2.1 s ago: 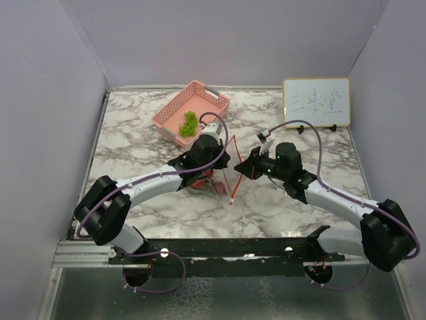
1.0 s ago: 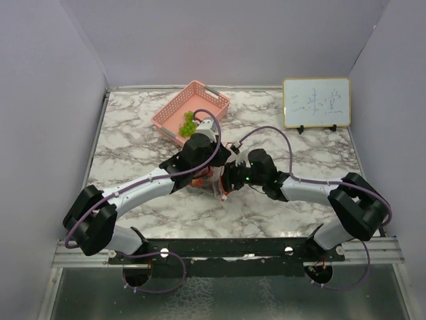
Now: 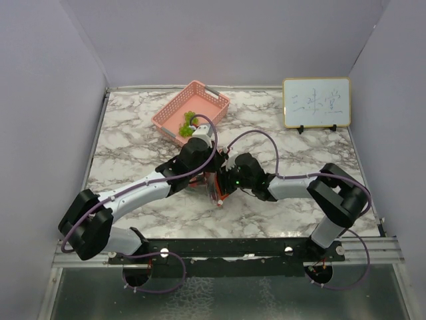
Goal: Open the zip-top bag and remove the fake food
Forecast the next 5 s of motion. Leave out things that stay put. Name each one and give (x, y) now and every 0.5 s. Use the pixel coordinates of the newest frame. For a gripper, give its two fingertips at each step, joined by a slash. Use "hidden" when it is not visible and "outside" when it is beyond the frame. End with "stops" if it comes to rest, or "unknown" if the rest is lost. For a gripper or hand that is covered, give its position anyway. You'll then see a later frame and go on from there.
clear zip-top bag with orange seal: (207, 174) (208, 175) (210, 175) (210, 176) (209, 177) (208, 179) (206, 179) (205, 179) (208, 176) (213, 173) (216, 172)
dark red round fruit: (212, 186) (217, 186) (227, 177) (235, 156) (227, 129) (206, 114) (201, 118) (204, 125) stops
robot's left gripper: (225, 159)/(225, 159) (226, 155)/(227, 155) (225, 159)/(225, 159) (223, 160)/(224, 160) (221, 164)/(222, 164) (220, 164)/(220, 164) (218, 164)/(218, 164) (216, 164)/(217, 164) (223, 161)/(223, 161) (230, 156)/(231, 156) (236, 151)/(237, 151)
robot's right gripper: (209, 190)/(214, 186) (215, 183)/(221, 180) (224, 168)/(231, 165) (232, 151)/(240, 147) (225, 120)/(233, 118) (197, 112)/(203, 109) (195, 113)/(202, 109) (203, 103)/(215, 97) (236, 130)/(239, 129) (229, 165)/(232, 163) (227, 173)/(232, 171)

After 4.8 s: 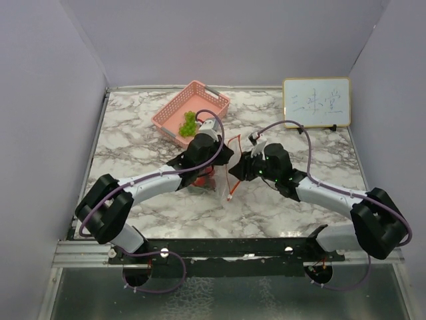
clear zip-top bag with orange seal: (215, 172) (217, 171) (215, 171) (215, 172) (213, 174) (215, 176) (223, 175) (230, 175) (231, 175) stops
red fruit bunch with green leaf: (204, 179) (205, 178) (204, 178) (204, 180) (202, 182) (205, 184) (215, 182) (224, 182) (225, 183) stops
robot's left gripper: (233, 152)/(233, 152) (237, 152)/(237, 152) (230, 153)/(231, 153) (231, 154)/(231, 154) (232, 154)/(232, 154) (226, 153)/(226, 153) (223, 155)/(223, 155) (226, 157)/(226, 157) stops
robot's right gripper: (229, 171)/(234, 168) (221, 176)/(226, 174) (211, 179)/(219, 177) (206, 184)/(211, 183) (210, 184)/(215, 182) (216, 182)/(222, 180) (229, 176)/(235, 174) (231, 172)/(242, 169) (234, 176)/(243, 173) (235, 177)/(243, 175) (231, 186)/(238, 182)

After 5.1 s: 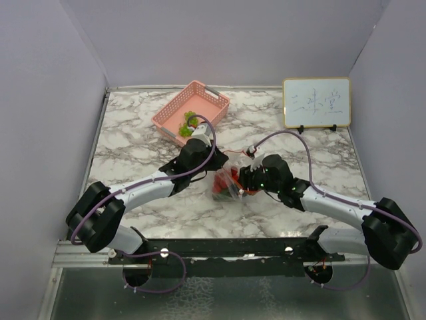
clear zip-top bag with orange seal: (232, 177) (230, 179) (230, 180) (229, 183) (228, 186) (228, 187) (226, 186) (222, 184) (223, 184) (221, 182) (220, 181)
dark red round fruit: hidden hidden hidden hidden (234, 203) (234, 203) (231, 201) (226, 199) (229, 199) (226, 196) (225, 194)
red fruit bunch with green leaf: (226, 185) (223, 187) (222, 188) (220, 190) (218, 192) (217, 193) (215, 191) (211, 190) stops
robot's right gripper: (231, 187)/(237, 184) (232, 193)/(232, 193) (230, 192)/(236, 188) (229, 199)/(234, 194) (229, 205)/(236, 198) (230, 209)/(235, 204) (224, 198)/(234, 191) (218, 206)/(227, 198) (223, 203)/(230, 198) (219, 201)/(228, 193) (219, 197)/(226, 192)

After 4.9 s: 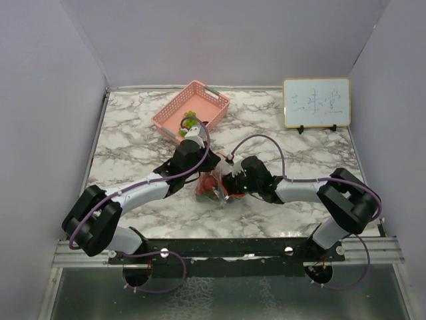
clear zip-top bag with orange seal: (219, 181) (227, 181) (226, 179) (228, 179) (228, 179) (227, 179) (226, 179) stops
dark red round fruit: (224, 195) (233, 190) (230, 178) (229, 167) (230, 147) (213, 112) (204, 105) (206, 111) (204, 105) stops
red fruit bunch with green leaf: (208, 187) (218, 187) (217, 187) (216, 188) (216, 188) (216, 189) stops
robot's left gripper: (219, 158)/(220, 158) (219, 159)/(219, 159) (223, 160)/(224, 160) (225, 165)/(225, 165) (223, 168)/(223, 168) (220, 171)/(220, 171) (220, 170)/(220, 170) (218, 171)/(219, 171) (217, 168)/(217, 168) (221, 163)/(222, 163) (222, 160)/(222, 160)
robot's right gripper: (218, 197)/(224, 192) (229, 189)/(237, 185) (228, 181)/(237, 177) (227, 168)/(236, 164) (228, 151)/(238, 148) (212, 117)/(222, 114) (200, 108)/(209, 105) (197, 112)/(211, 107) (225, 117)/(235, 113) (235, 171)/(238, 169) (231, 184)/(236, 180)

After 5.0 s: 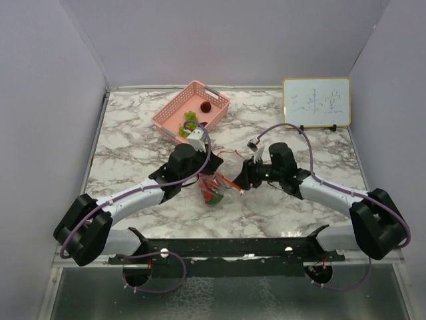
clear zip-top bag with orange seal: (223, 177) (221, 179) (218, 179) (216, 179) (216, 179) (217, 178) (222, 179) (230, 180) (234, 180) (232, 182) (225, 184)
red fruit bunch with green leaf: (212, 189) (210, 190) (208, 189) (207, 188) (206, 188) (206, 187) (213, 187) (227, 184) (237, 177) (237, 165) (233, 141)
robot's left gripper: (222, 160)/(222, 160) (225, 159)/(226, 159) (227, 157)/(228, 157) (227, 157)/(228, 157) (227, 157)/(227, 157) (226, 158)/(227, 158) (225, 159)/(225, 159) (225, 162)/(226, 162) (224, 165)/(224, 165) (224, 170)/(224, 170) (222, 176)/(222, 176)
robot's right gripper: (231, 184)/(236, 181) (229, 188)/(235, 185) (223, 189)/(229, 185) (220, 188)/(226, 184) (220, 192)/(223, 190) (221, 189)/(221, 189) (229, 179)/(229, 179) (234, 166)/(235, 166) (239, 154)/(240, 154) (242, 139)/(242, 139) (238, 111)/(239, 111)

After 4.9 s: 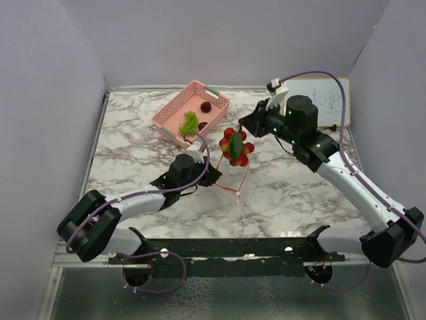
clear zip-top bag with orange seal: (226, 184) (222, 183) (222, 183) (223, 182) (225, 180) (238, 172) (259, 161) (267, 159) (268, 160) (265, 159) (265, 159)
red fruit bunch with green leaf: (236, 147) (216, 118) (204, 113) (197, 107) (200, 112) (200, 111) (200, 111) (200, 111) (200, 111) (200, 111) (196, 109)
robot's left gripper: (222, 174)/(222, 174) (221, 177)/(221, 177) (221, 177)/(221, 177) (223, 175)/(223, 175) (226, 172)/(226, 172) (238, 161)/(238, 161) (264, 149)/(265, 149) (255, 140)/(271, 147) (208, 124)/(228, 132) (187, 125)/(207, 132) (190, 133)/(195, 135)
robot's right gripper: (240, 120)/(241, 119) (217, 95)/(218, 94) (203, 89)/(203, 89) (195, 78)/(196, 77) (190, 98)/(198, 94) (236, 83)/(245, 82) (267, 106)/(275, 105) (271, 113)/(280, 113) (268, 118)/(276, 118) (266, 125)/(273, 125) (268, 125)/(275, 125)

